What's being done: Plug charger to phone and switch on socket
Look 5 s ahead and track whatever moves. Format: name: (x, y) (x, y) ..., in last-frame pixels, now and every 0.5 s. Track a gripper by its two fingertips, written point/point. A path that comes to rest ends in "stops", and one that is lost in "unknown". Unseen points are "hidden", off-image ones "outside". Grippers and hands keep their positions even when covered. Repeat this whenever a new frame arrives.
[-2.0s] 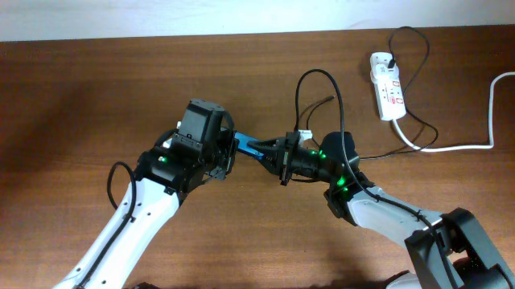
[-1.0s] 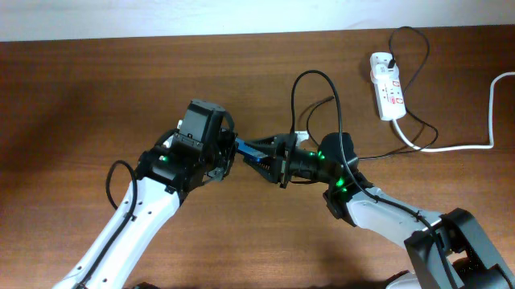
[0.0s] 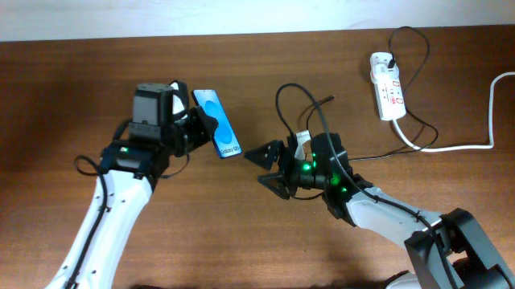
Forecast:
blue-screen Galaxy phone: (216, 123) (220, 128) (222, 140) (223, 156) (225, 157) (226, 158) (226, 159) (227, 160) (229, 151) (228, 136) (225, 119)
black charger cable: (385, 116) (385, 116) (385, 116) (385, 116) (385, 116) (385, 116) (385, 116) (385, 116) (384, 119) (380, 124) (373, 125)
robot's left gripper: (214, 122)/(215, 122) (218, 127)/(219, 127) (217, 143)/(218, 142) (222, 157)/(223, 156) (223, 158)/(223, 157) (223, 158)/(224, 157) (224, 158)/(224, 157) (224, 158)/(225, 157) (224, 158)/(225, 157) (222, 127)/(223, 126) (217, 100)/(217, 100)
robot's right gripper: (247, 157)/(259, 179) (258, 171)/(280, 183) (300, 185)/(333, 197) (304, 194)/(339, 206) (325, 128)/(354, 151) (317, 95)/(333, 116) (317, 90)/(326, 109) (319, 94)/(322, 102) (317, 102)/(317, 103) (311, 136)/(311, 136) (284, 161)/(284, 161)

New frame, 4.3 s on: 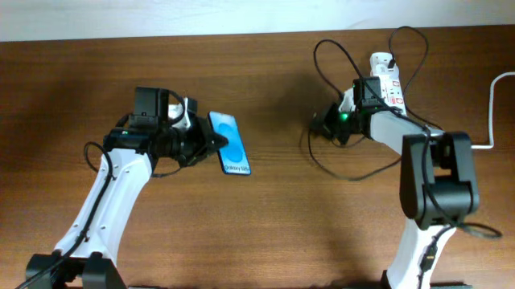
blue-screen Galaxy phone: (229, 143) (226, 126) (223, 109) (220, 92) (224, 83) (227, 75) (220, 70) (214, 67) (208, 71) (202, 76) (198, 79)
black charger cable: (383, 123) (376, 125) (368, 127) (360, 128) (357, 124) (354, 120) stops
robot's left gripper: (226, 141)/(227, 140) (216, 108)/(217, 108) (216, 94)/(216, 93) (217, 91)/(217, 91) (224, 80)/(224, 79) (223, 75)/(223, 75) (205, 64)/(205, 63) (211, 68)/(212, 68) (217, 62)/(217, 62) (207, 76)/(207, 76) (195, 79)/(195, 78)
robot's right gripper: (310, 127)/(311, 128) (301, 149)/(301, 149) (268, 174)/(268, 174) (263, 160)/(263, 160) (259, 148)/(259, 148) (250, 143)/(250, 143) (249, 143)/(249, 143) (248, 137)/(248, 137) (245, 125)/(246, 126) (247, 133)/(247, 133) (244, 127)/(244, 128)

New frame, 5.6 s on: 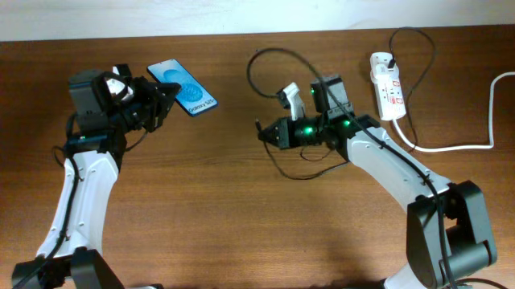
blue-screen Galaxy phone: (182, 88) (187, 100) (188, 93) (193, 86) (194, 76) (191, 65) (194, 60) stops
black charger cable: (359, 120) (367, 116) (348, 125) (333, 126) (331, 119) (330, 112) (328, 108) stops
robot's left gripper: (179, 88)/(180, 87) (183, 99)/(184, 98) (182, 99)/(182, 98) (191, 86)/(191, 86) (190, 78)/(191, 78) (187, 66)/(187, 66) (191, 62)/(191, 62) stops
robot's right gripper: (260, 136)/(260, 136) (271, 132)/(271, 132) (237, 162)/(238, 161) (223, 165)/(223, 165) (231, 154)/(231, 154) (228, 138)/(228, 138) (222, 121)/(222, 121) (223, 123)/(223, 123) (228, 116)/(228, 116) (224, 118)/(224, 118) (223, 117)/(223, 117)

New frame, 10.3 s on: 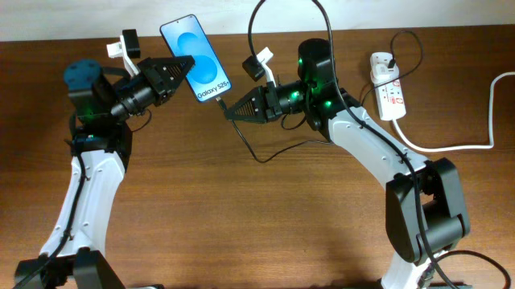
robot's left gripper: (192, 61)/(192, 60) (192, 61)/(192, 60) (192, 60)/(192, 60) (192, 60)/(192, 60) (192, 60)/(192, 60) (190, 60)/(190, 59) (191, 59)/(191, 58) (191, 58)/(191, 58) (194, 61)/(194, 61) (194, 59)/(194, 59) (200, 73)/(200, 72)

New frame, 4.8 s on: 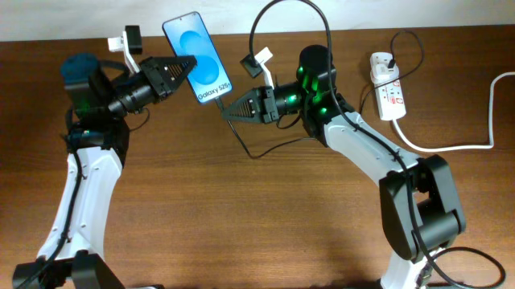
blue-screen Galaxy phone: (197, 58) (207, 60) (215, 63) (218, 72) (222, 80) (195, 71) (193, 71) (200, 71) (199, 73) (200, 69) (203, 71)
black charger cable: (328, 104) (328, 106) (328, 107) (331, 110) (335, 113) (331, 108) stops
robot's left gripper: (197, 64)/(198, 64) (206, 68)/(206, 68) (215, 66)/(215, 66) (222, 72)/(222, 71) (217, 82)/(218, 82) (194, 75)/(194, 74) (192, 74)/(193, 73) (199, 74)/(199, 74) (199, 77)/(199, 76) (201, 74)/(202, 74) (204, 77)/(204, 77)
robot's right gripper: (223, 112)/(223, 112) (224, 117)/(224, 117) (225, 118)/(225, 118) (236, 94)/(237, 97) (238, 89)/(243, 92) (232, 106)/(235, 109) (227, 112)/(229, 113) (225, 115)/(225, 115) stops

